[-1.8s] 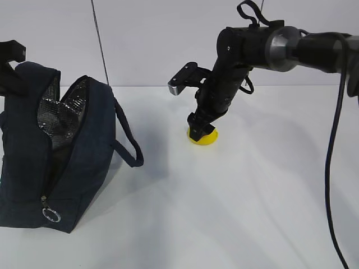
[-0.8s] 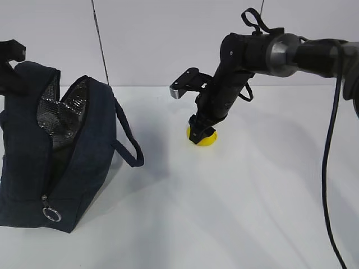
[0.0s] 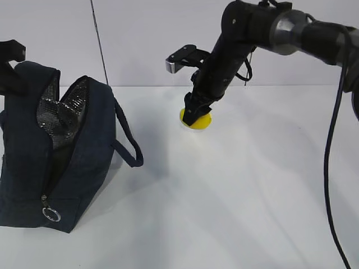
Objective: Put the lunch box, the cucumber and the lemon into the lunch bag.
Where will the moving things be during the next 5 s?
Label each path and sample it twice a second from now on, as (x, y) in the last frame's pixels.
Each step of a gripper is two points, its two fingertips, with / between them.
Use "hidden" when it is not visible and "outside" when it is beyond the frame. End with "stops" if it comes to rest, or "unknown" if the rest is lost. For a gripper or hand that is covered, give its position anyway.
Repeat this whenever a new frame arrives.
yellow lemon: (196, 118) (139, 101) (82, 85) (62, 91) hidden hidden (56, 138) (54, 137) (57, 133) (67, 124) (108, 101)
navy zippered lunch bag: (58, 149) (58, 149) (58, 149) (58, 149) (58, 149) (58, 149) (58, 149) (58, 149) (61, 146) (71, 139) (113, 112)
robot's left gripper: (26, 90)/(26, 90) (26, 90)/(26, 90) (26, 90)/(26, 90) (26, 90)/(26, 90) (26, 89)/(26, 89) (26, 89)/(26, 89) (26, 89)/(26, 89) (26, 90)/(26, 90) (26, 90)/(26, 90) (48, 91)/(48, 91) (81, 79)/(81, 78)
robot's right gripper: (190, 121)/(198, 112) (160, 71)/(171, 64) (75, 84)/(90, 73) (52, 92)/(67, 81) (40, 92)/(63, 75) (88, 100)/(112, 86) (98, 78)/(124, 79) (98, 103)/(114, 106) (104, 108)/(107, 109) (111, 96)/(112, 96) (143, 58)/(143, 58)

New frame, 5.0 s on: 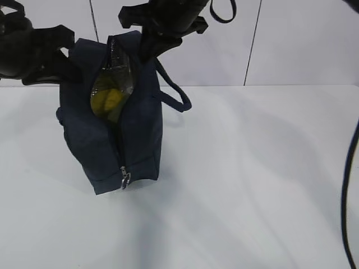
yellow lemon: (108, 101) (148, 111) (168, 120) (172, 121) (176, 122) (178, 123) (178, 122) (178, 122) (178, 122) (175, 122) (172, 123)
navy zippered lunch bag: (113, 112) (151, 124) (172, 133) (176, 137) (180, 142) (182, 144) (182, 144) (182, 144) (181, 144) (178, 144) (174, 144)
robot's left gripper: (81, 79)/(81, 78) (123, 71)/(123, 71) (149, 88)/(149, 88) (152, 95)/(152, 95) (145, 98)/(159, 92) (134, 79)/(151, 72) (66, 105)/(87, 104) outside outside (7, 201)/(20, 200) (32, 189)/(46, 182)
robot's right gripper: (143, 58)/(143, 58) (179, 76)/(180, 76) (205, 86)/(205, 85) (213, 95)/(214, 95) (202, 99)/(225, 90) (203, 75)/(229, 67) (220, 75)/(250, 67) (291, 153)/(322, 138) (310, 173)/(341, 158) (291, 180)/(321, 166) (237, 213)/(263, 193)

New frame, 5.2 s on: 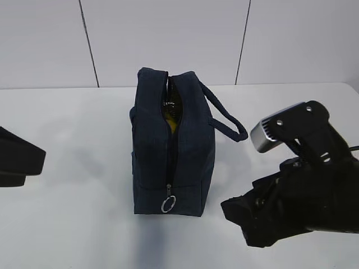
yellow lemon: (171, 123) (172, 123) (173, 123) (176, 123) (177, 123) (178, 122) hidden hidden hidden hidden hidden
navy zippered lunch bag: (173, 144) (174, 144) (176, 144) (179, 144) (180, 144) (181, 144) (183, 142) stops
robot's left gripper: (24, 174)/(37, 164) (32, 156)/(41, 147) (52, 160)/(60, 153) (55, 142)/(64, 135) (53, 128)/(63, 121) stops
robot's right gripper: (228, 212)/(254, 193) (202, 207)/(229, 189) (176, 234)/(202, 215) (176, 230)/(201, 208) (176, 227)/(201, 204) (172, 223)/(194, 199) (167, 214)/(192, 196) (163, 221)/(190, 208) (160, 210)/(189, 205) (168, 207)/(187, 204) (177, 204)/(178, 204)

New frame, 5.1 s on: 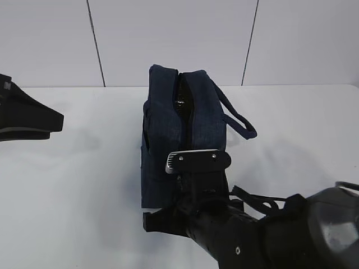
navy zippered lunch bag: (183, 139) (184, 139) (184, 139) (184, 139) (183, 139) (182, 140) (181, 141) (180, 141) (178, 144) stops
robot's right gripper: (177, 205)/(177, 205) (179, 208)/(179, 208) (183, 195)/(184, 195) (184, 184)/(184, 184) (184, 170)/(185, 169) (178, 168)/(179, 168) (174, 169)/(174, 168) (173, 169)/(174, 168) (168, 176)/(168, 175) (173, 193)/(174, 193) (173, 187)/(173, 187)

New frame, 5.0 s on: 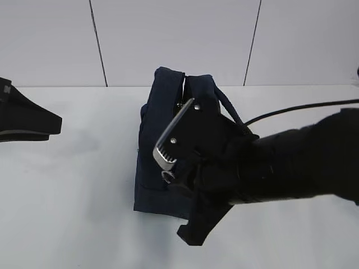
navy zippered lunch bag: (178, 145) (172, 149) (172, 150) (173, 149) (173, 149) (173, 149) (172, 149) (172, 145) (177, 146) stops
robot's left gripper: (51, 130)/(59, 125) (51, 130)/(59, 125) (50, 130)/(59, 125) (50, 130)/(59, 125) (52, 127)/(60, 121) (53, 125)/(61, 119) stops
robot's right gripper: (174, 190)/(175, 190) (167, 152)/(167, 151) (169, 143)/(169, 143) (160, 156)/(160, 156) (171, 135)/(171, 134) (171, 135)/(171, 134) (170, 124)/(170, 123) (171, 111)/(171, 111) (187, 122)/(187, 122) (184, 102)/(184, 102) (173, 107)/(174, 107)

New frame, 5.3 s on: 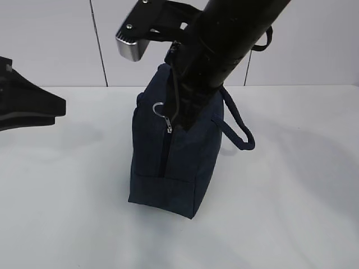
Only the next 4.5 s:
robot's left gripper: (55, 115)/(63, 107) (76, 117)/(83, 113) (116, 125)/(123, 126) (128, 116)/(134, 115) (138, 123)/(144, 122) (142, 122)/(144, 121) (149, 126)/(149, 126) (148, 131)/(148, 131) (148, 132)/(148, 132) (144, 141)/(144, 141)
robot's right gripper: (171, 112)/(171, 111) (170, 112)/(171, 112) (170, 112)/(171, 112) (171, 112)/(171, 112) (171, 113)/(171, 112) (171, 113)/(171, 113) (173, 116)/(173, 116) (174, 109)/(174, 108) (175, 98)/(175, 98) (169, 110)/(169, 110)

